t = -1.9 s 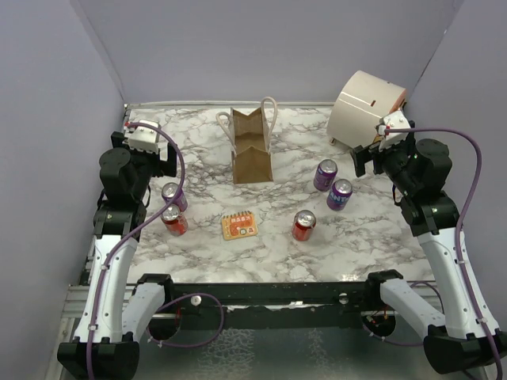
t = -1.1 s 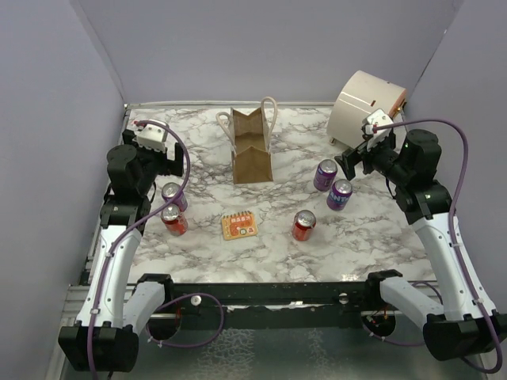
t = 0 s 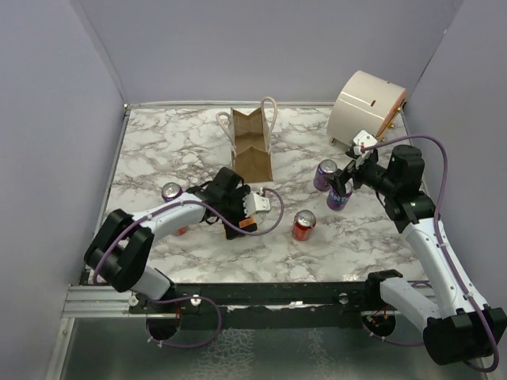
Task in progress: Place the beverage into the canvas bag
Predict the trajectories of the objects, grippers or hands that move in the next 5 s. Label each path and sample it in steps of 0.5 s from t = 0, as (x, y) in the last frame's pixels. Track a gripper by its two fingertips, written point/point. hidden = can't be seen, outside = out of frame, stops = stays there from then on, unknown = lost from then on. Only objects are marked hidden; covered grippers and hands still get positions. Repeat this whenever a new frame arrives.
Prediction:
orange spiral notebook: (239, 226) (239, 226) (225, 232) (201, 248) (196, 251) stops
brown canvas bag: (251, 146) (251, 146) (251, 146) (251, 146) (251, 146) (251, 145) (252, 145) (253, 145) (253, 145) (251, 160) (255, 177)
robot's left gripper: (241, 209)/(245, 234) (254, 206)/(258, 230) (237, 224)/(238, 244) (213, 236)/(213, 257) (212, 146)/(230, 167) (218, 117)/(239, 125) (223, 121)/(236, 124) (212, 117)/(232, 122) (219, 124)/(234, 127) (239, 137)/(240, 137) (245, 186)/(246, 187)
robot's right gripper: (324, 175)/(346, 152) (324, 177)/(346, 154) (324, 178)/(345, 155) (323, 178)/(344, 155) (323, 178)/(344, 155) (323, 178)/(344, 155) (324, 178)/(344, 155) (324, 179)/(344, 155) (323, 179)/(344, 156) (323, 180)/(343, 157) (318, 193)/(332, 167)

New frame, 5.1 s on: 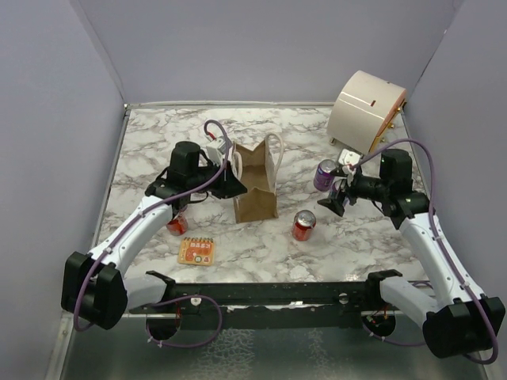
red soda can: (303, 226) (303, 226) (303, 226) (304, 225) (303, 216) (286, 184) (264, 168) (254, 164) (252, 167) stops
robot's left gripper: (246, 189)/(247, 189) (239, 196)/(247, 202) (222, 179)/(239, 198) (211, 173)/(230, 191) (195, 164)/(219, 178) (179, 144)/(207, 157) (181, 145)/(208, 156) (209, 158)/(227, 163) (222, 167)/(223, 167) (217, 171)/(218, 171) (216, 173)/(217, 174)
robot's right gripper: (318, 201)/(330, 173) (321, 221)/(326, 191) (309, 232)/(311, 203) (302, 230)/(303, 208) (302, 222)/(304, 202) (286, 196)/(285, 171) (257, 166)/(261, 146) (248, 167)/(254, 149) (245, 169)/(251, 152) stops

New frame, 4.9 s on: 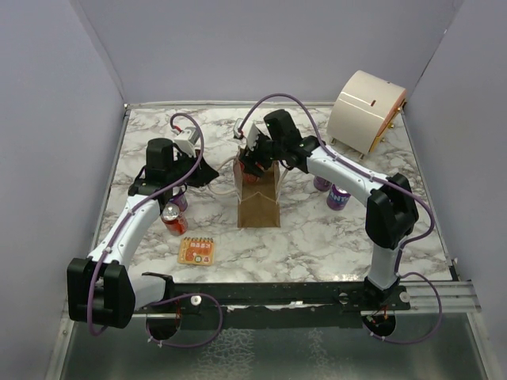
red soda can: (251, 168) (252, 168) (251, 174) (252, 179) (257, 175) (256, 174) stops
robot's right gripper: (244, 169)/(251, 152) (244, 169)/(251, 152) (248, 179)/(249, 160) (247, 185)/(248, 167) (248, 178)/(252, 160) (247, 175)/(254, 159) (245, 173)/(254, 158) (245, 173)/(253, 159) (242, 175)/(254, 155) (242, 166)/(254, 143) (266, 150)/(281, 119)

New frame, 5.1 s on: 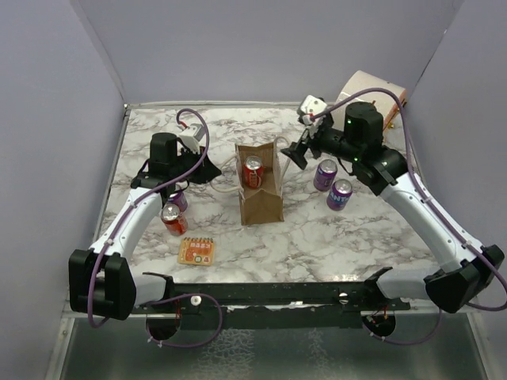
purple soda can: (339, 195) (339, 195) (340, 195) (341, 195) (341, 195) (341, 196) (340, 187) (334, 161) (294, 156) (261, 162) (264, 169)
robot's right gripper: (281, 149)/(299, 121) (328, 174)/(352, 156) (329, 184)/(351, 169) (329, 193)/(350, 180) (335, 194)/(352, 183) (335, 195)/(351, 184) (337, 198)/(350, 187) (335, 162)/(348, 146) (295, 161)/(300, 139) (257, 165)/(262, 146) (259, 170)/(265, 152)

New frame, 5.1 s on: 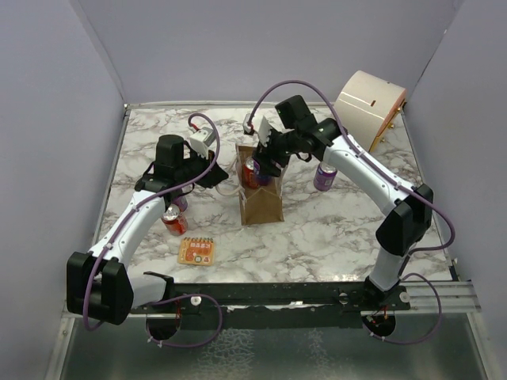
purple soda can: (264, 169) (264, 177) (260, 182) (256, 187) (254, 187) (253, 188) stops
robot's right gripper: (259, 173)/(265, 155) (262, 186)/(268, 170) (258, 190)/(264, 175) (255, 194)/(261, 179) (252, 193)/(258, 179) (249, 193)/(256, 178) (249, 194)/(255, 179) (248, 195)/(256, 178) (247, 194)/(255, 175) (250, 187)/(258, 167) (255, 164)/(266, 139)

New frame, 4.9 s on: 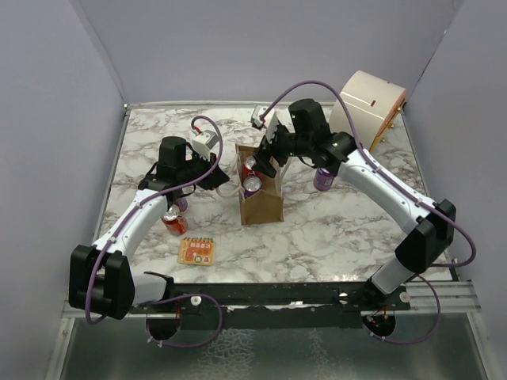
purple soda can: (325, 175) (325, 175) (325, 175) (325, 175) (325, 175) (325, 175) (326, 161) (311, 128) (260, 157) (270, 164) (275, 163)
robot's right gripper: (251, 168)/(261, 145) (287, 150)/(303, 125) (317, 158)/(339, 138) (317, 169)/(338, 153) (317, 175)/(338, 162) (320, 175)/(334, 166) (322, 161)/(337, 151) (310, 131)/(323, 115) (260, 163)/(266, 143) (266, 168)/(273, 150) (270, 166)/(278, 149)

